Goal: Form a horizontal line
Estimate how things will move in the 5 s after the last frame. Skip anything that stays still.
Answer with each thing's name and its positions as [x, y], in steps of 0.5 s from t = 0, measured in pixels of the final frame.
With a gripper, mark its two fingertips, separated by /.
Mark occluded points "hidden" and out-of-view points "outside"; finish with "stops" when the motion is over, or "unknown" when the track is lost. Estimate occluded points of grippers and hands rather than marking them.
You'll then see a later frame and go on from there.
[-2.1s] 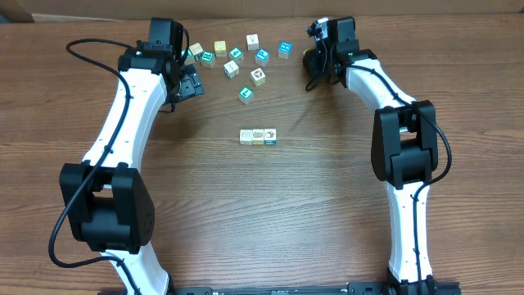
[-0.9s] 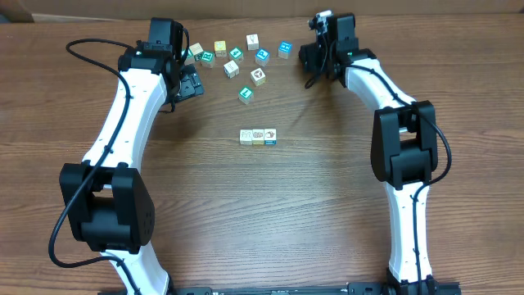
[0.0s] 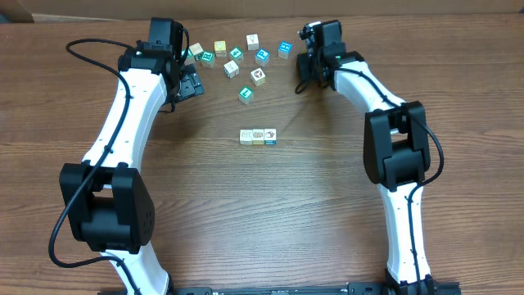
yellow-topped wooden block: hidden hidden hidden hidden hidden hidden hidden hidden [312, 93] [302, 118] [298, 124]
robot's right gripper: [300, 66]/[312, 62] [300, 54]/[318, 50] [298, 44]/[317, 45] [297, 55]/[314, 56] [301, 58]/[315, 59] [303, 54]/[318, 55] [308, 54]/[315, 55] [317, 46]/[325, 47] [308, 90]/[316, 91] [294, 120]/[301, 120] [294, 120]/[303, 120]

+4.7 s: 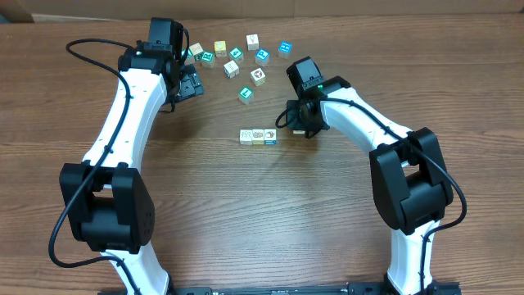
robot's right gripper: [295, 123]/[304, 123] [293, 119]/[304, 120] [293, 118]/[304, 119] [294, 120]/[302, 121] [293, 126]/[302, 126] [286, 123]/[306, 124] [281, 118]/[314, 120] [285, 101]/[319, 105] [287, 102]/[322, 107] [298, 107]/[315, 109] [294, 120]/[307, 121]

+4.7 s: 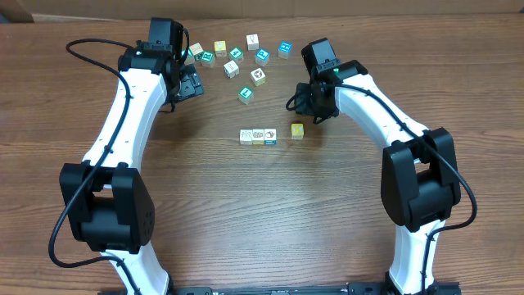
robot's right gripper: [300, 108]/[312, 110] [294, 119]/[306, 121] [294, 127]/[308, 129] [296, 130]/[306, 131] [291, 129]/[302, 131] [294, 129]/[305, 131] [296, 130]/[304, 131] [296, 127]/[304, 128] [289, 129]/[297, 130] [285, 131]/[294, 132] [286, 133]/[295, 134]

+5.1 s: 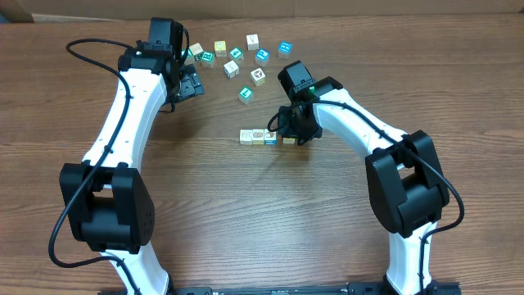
robot's right gripper: [286, 133]/[295, 134] [282, 128]/[296, 129] [296, 113]/[309, 115] [313, 128]/[313, 128] [300, 133]/[300, 133] [299, 133]/[299, 133] [295, 134]/[295, 134] [294, 134]/[294, 134] [296, 129]/[296, 129] [290, 131]/[290, 131] [298, 130]/[298, 130]

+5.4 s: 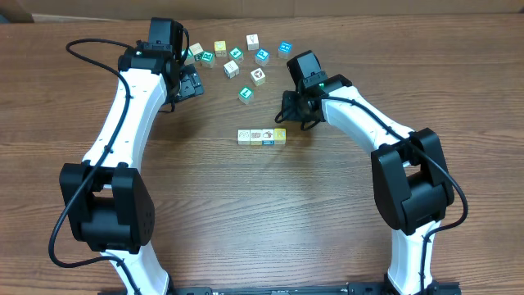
robot's right gripper: [292, 110]/[292, 110] [282, 117]/[282, 117] [281, 124]/[281, 124] [280, 126]/[280, 126] [280, 126]/[280, 126] [283, 118]/[283, 118] [313, 108]/[316, 108] [324, 103]/[358, 112] stops

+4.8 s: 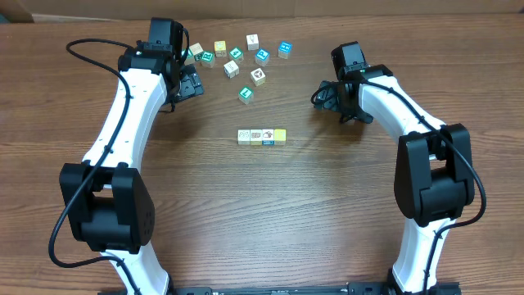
robot's right gripper: [324, 103]/[358, 112] [324, 103]/[358, 112] [324, 103]/[358, 112] [324, 103]/[358, 112] [324, 103]/[358, 112] [324, 102]/[358, 112] [324, 102]/[358, 112] [324, 103]/[358, 112] [323, 86]/[360, 96] [322, 71]/[363, 79] [331, 98]/[370, 106]

